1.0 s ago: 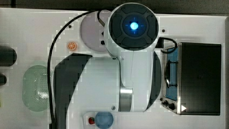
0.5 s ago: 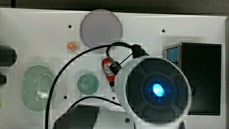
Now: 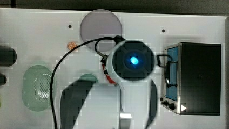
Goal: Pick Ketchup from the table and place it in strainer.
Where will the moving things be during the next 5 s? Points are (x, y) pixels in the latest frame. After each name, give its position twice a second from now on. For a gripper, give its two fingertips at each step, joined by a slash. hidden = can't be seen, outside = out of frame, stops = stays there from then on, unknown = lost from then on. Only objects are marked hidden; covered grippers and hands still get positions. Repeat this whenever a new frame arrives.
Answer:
red ketchup bottle: (109, 72) hidden (109, 72) (109, 72) (109, 72) (110, 71) (107, 72) (88, 72) (59, 81) (40, 87) (41, 87)
gripper: (130, 77)/(111, 65) (123, 76)/(105, 75) (123, 70)/(106, 72) (121, 71)/(107, 73) (119, 75)/(106, 78) (118, 74)/(108, 76) (120, 72)/(109, 75) (104, 72)/(89, 75) (67, 86)/(53, 88) (44, 91)/(30, 91) (45, 92)/(32, 90)

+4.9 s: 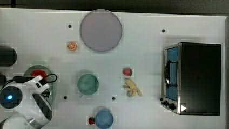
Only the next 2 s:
gripper: (44, 93)/(32, 92) (49, 89)/(32, 87) (53, 89)/(36, 87) (56, 78)/(35, 69) (110, 70)/(92, 53)

